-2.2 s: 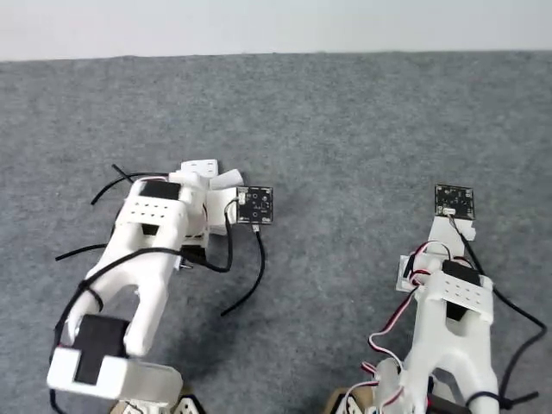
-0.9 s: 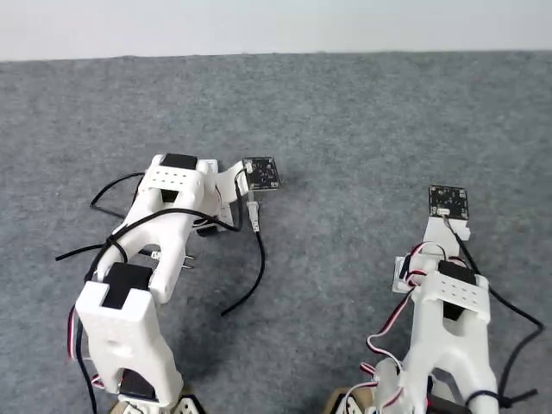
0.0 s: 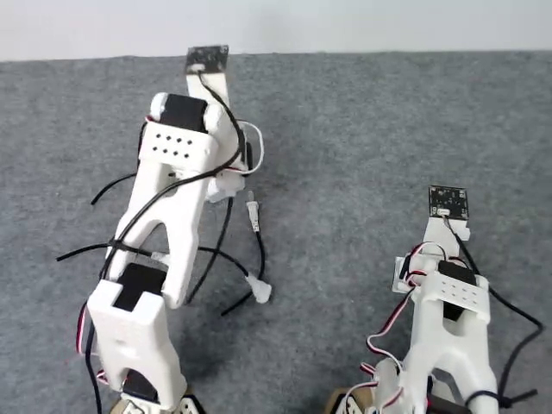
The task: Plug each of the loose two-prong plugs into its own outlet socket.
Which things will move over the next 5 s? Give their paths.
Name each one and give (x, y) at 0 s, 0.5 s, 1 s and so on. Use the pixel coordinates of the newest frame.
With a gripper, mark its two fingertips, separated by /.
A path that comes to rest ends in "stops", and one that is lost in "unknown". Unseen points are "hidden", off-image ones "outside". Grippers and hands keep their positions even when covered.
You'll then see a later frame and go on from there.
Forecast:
white outlet socket with black cord: (216, 223) (263, 241) (282, 247) (283, 265) stops
white two-prong plug with black cord: (228, 268) (264, 266) (280, 265) (279, 279) (279, 279) (279, 279) (281, 270) (282, 260) (284, 251) stops
left gripper: (211, 183)/(240, 186) (252, 195)/(281, 199) (269, 203)/(297, 202) (269, 228)/(304, 227) (260, 230)/(301, 236) (233, 237)/(264, 245) (196, 244)/(225, 249) (159, 252)/(186, 252) (122, 259)/(147, 256) stops
right gripper: (411, 272)/(427, 275) (411, 272)/(427, 275) (411, 272)/(427, 275) (411, 272)/(427, 275) (407, 273)/(423, 276) (399, 276)/(417, 278) (364, 281)/(380, 279) (329, 286)/(343, 281) (293, 292)/(306, 283) stops

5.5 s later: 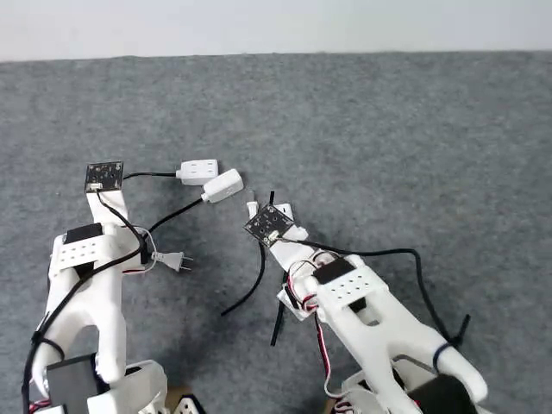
white two-prong plug with black cord: (281, 250) (278, 254) (277, 257) (292, 247) (317, 232) (316, 240) (307, 260) (312, 271) (313, 264) (318, 252) (322, 240)
left gripper: (122, 259)/(147, 256) (122, 259)/(147, 256) (122, 259)/(147, 256) (131, 258)/(155, 256) (144, 257)/(170, 257) (202, 258)/(223, 269) (243, 269)/(258, 288) (243, 275)/(259, 296) (233, 268)/(253, 288) (213, 258)/(235, 273) (193, 248)/(216, 258)
right gripper: (292, 289)/(304, 280) (291, 288)/(304, 280) (290, 292)/(303, 283) (304, 287)/(317, 278) (328, 274)/(342, 266) (331, 286)/(344, 277) (319, 296)/(332, 286) (317, 292)/(330, 282) (318, 285)/(331, 276) (324, 274)/(338, 266) (330, 262)/(344, 256)

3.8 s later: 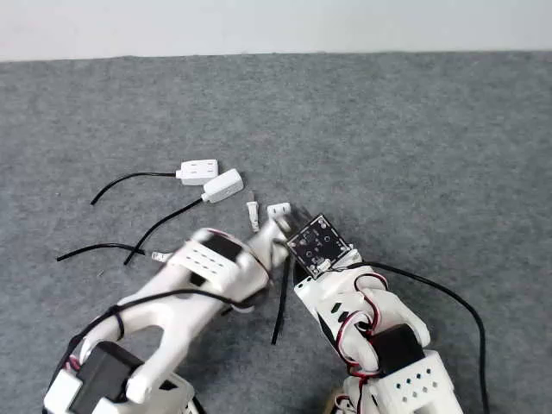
white two-prong plug with black cord: (311, 269) (316, 257) (321, 244) (325, 235) (321, 232) (320, 231) (320, 231) (320, 231) (319, 231) (319, 222) (279, 192)
left gripper: (241, 272)/(260, 294) (221, 262)/(242, 279) (201, 252)/(224, 264) (185, 244)/(209, 252) (185, 244)/(209, 252) (185, 244)/(209, 252) (185, 244)/(209, 252) (185, 244)/(209, 252) (185, 245)/(209, 252) (185, 245)/(209, 253) (207, 254)/(226, 269)
right gripper: (316, 290)/(329, 280) (322, 278)/(335, 270) (328, 267)/(342, 260) (336, 259)/(351, 253) (331, 264)/(346, 257) (327, 263)/(343, 257) (327, 263)/(343, 256) (327, 263)/(342, 255) (327, 261)/(341, 253) (328, 251)/(342, 244) (296, 238)/(310, 229)

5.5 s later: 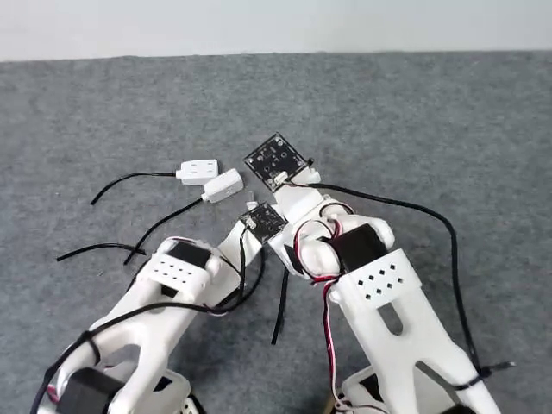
white two-prong plug with black cord: (298, 214) (302, 206) (300, 193) (302, 180) (302, 179) (298, 182) (283, 179) (280, 182) (294, 172) hidden hidden
left gripper: (218, 278)/(237, 294) (158, 262)/(182, 266) (126, 257)/(151, 255) (121, 258)/(146, 255) stops
right gripper: (285, 241)/(298, 231) (289, 234)/(303, 226) (286, 228)/(300, 221) (286, 219)/(300, 213) (286, 217)/(300, 212) (283, 221)/(297, 215) (276, 219)/(290, 212) (265, 228)/(279, 220) (277, 221)/(291, 214) (456, 241)/(469, 245) outside

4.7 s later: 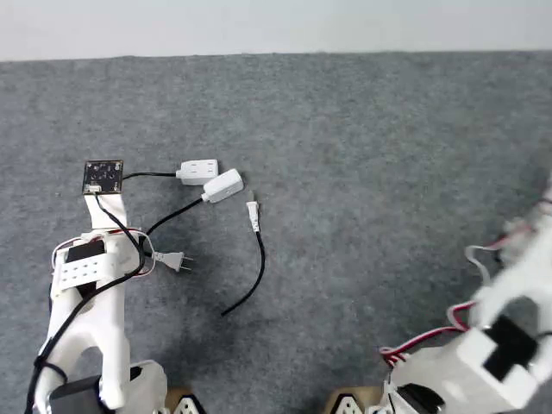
white outlet socket with black cord: (191, 207) (191, 207) (191, 207) (191, 207) (191, 207) (191, 207) (194, 212) (199, 220) (200, 222) (194, 226) (199, 252)
left gripper: (121, 258)/(146, 255) (121, 258)/(146, 255) (138, 233)/(163, 234) (160, 202)/(185, 207) (181, 185)/(205, 196) (202, 190)/(222, 208) (210, 196)/(232, 220) (210, 202)/(236, 231) (214, 195)/(242, 224) (211, 197)/(231, 216) (186, 209)/(216, 210)
right gripper: (528, 248)/(540, 258) outside outside outside (378, 254)/(393, 254) stops

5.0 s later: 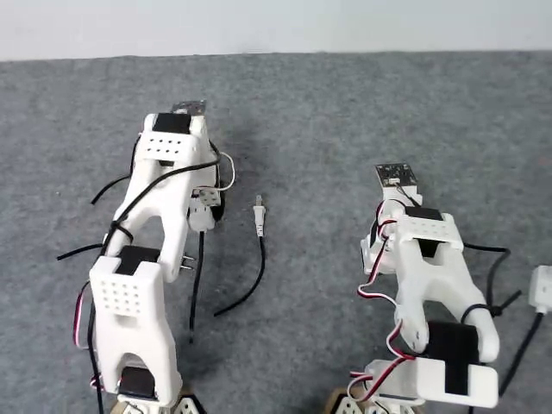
white outlet socket with black cord: (199, 252) (205, 277) (210, 297) stops
left gripper: (186, 209)/(216, 210) (193, 232)/(226, 237) (189, 251)/(230, 257) (147, 254)/(205, 255) (105, 257)/(154, 248) (103, 254)/(152, 243) (103, 254)/(152, 243) (101, 254)/(149, 242) (99, 254)/(145, 241) stops
right gripper: (378, 254)/(392, 254) (377, 253)/(391, 253) (375, 252)/(390, 252) (367, 251)/(384, 250) (285, 247)/(304, 237) (253, 239)/(272, 223) (264, 260)/(267, 239) (272, 248)/(278, 231) (280, 235)/(290, 224) (288, 223)/(301, 216) (306, 222)/(317, 214)

